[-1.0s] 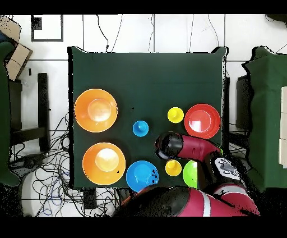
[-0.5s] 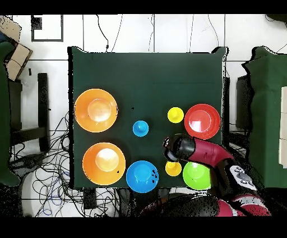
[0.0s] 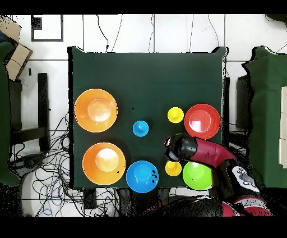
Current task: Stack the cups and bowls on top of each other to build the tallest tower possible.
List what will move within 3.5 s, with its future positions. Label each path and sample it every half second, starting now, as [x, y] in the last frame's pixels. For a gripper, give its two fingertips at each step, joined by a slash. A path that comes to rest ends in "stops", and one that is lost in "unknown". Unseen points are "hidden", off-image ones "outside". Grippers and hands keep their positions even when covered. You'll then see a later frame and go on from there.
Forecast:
gripper: [171, 146]/[171, 146] [171, 145]/[171, 145] [167, 145]/[167, 145] [166, 144]/[166, 144] [166, 145]/[166, 145] [166, 143]/[166, 143] [166, 142]/[166, 142] [164, 137]/[164, 137]

